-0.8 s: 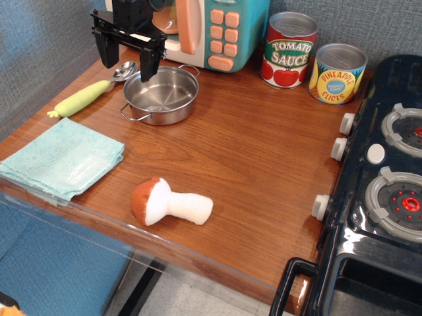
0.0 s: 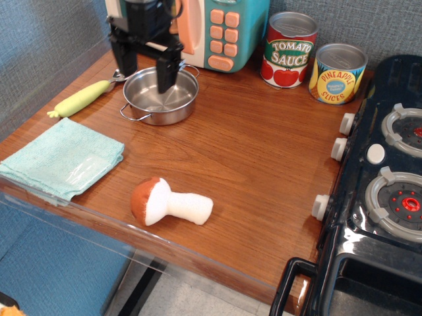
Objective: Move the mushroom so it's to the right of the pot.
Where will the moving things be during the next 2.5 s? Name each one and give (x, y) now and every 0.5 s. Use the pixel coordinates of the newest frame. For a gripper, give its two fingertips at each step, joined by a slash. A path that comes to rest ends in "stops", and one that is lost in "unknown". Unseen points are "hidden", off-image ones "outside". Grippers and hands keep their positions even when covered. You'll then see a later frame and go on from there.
plush mushroom: (169, 203) (169, 203) (169, 203) (175, 202) (197, 180) (242, 124)
black robot gripper: (128, 76)/(165, 92) (120, 122)/(153, 147) (123, 176)/(155, 212) (135, 193)/(164, 219) (161, 182)/(187, 200) (208, 131)/(234, 143)

